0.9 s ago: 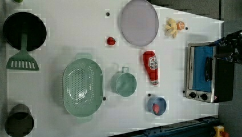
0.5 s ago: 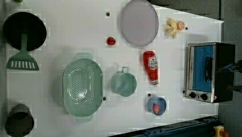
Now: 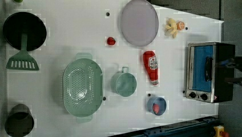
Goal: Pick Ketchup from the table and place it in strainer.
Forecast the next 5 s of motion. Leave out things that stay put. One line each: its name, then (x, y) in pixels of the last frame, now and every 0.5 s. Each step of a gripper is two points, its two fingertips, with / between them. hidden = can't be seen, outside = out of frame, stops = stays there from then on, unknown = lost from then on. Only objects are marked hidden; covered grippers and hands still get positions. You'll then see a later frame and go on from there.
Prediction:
red ketchup bottle: (151, 66) (151, 66) (151, 66) (151, 66) (151, 66) (151, 66) (156, 67) (179, 66) (185, 68) (161, 76) (120, 78)
black robot gripper: (215, 65)/(225, 80) (183, 70)/(188, 71) (170, 69)/(174, 70) (156, 72)/(160, 72) (150, 71)/(154, 71) (147, 70)/(152, 70) (153, 70)/(157, 71) (176, 69)/(179, 70) (180, 70)/(183, 71) (156, 78)/(159, 79) (113, 82)/(117, 83)

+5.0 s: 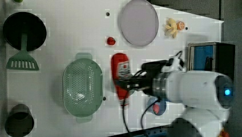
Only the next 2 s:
red ketchup bottle: (121, 78) (100, 82) (84, 86) (82, 86) (82, 86)
black robot gripper: (115, 82)/(119, 83) (94, 84)/(98, 85) (79, 87)/(84, 87) (92, 79)/(97, 79) (102, 73)/(106, 74)

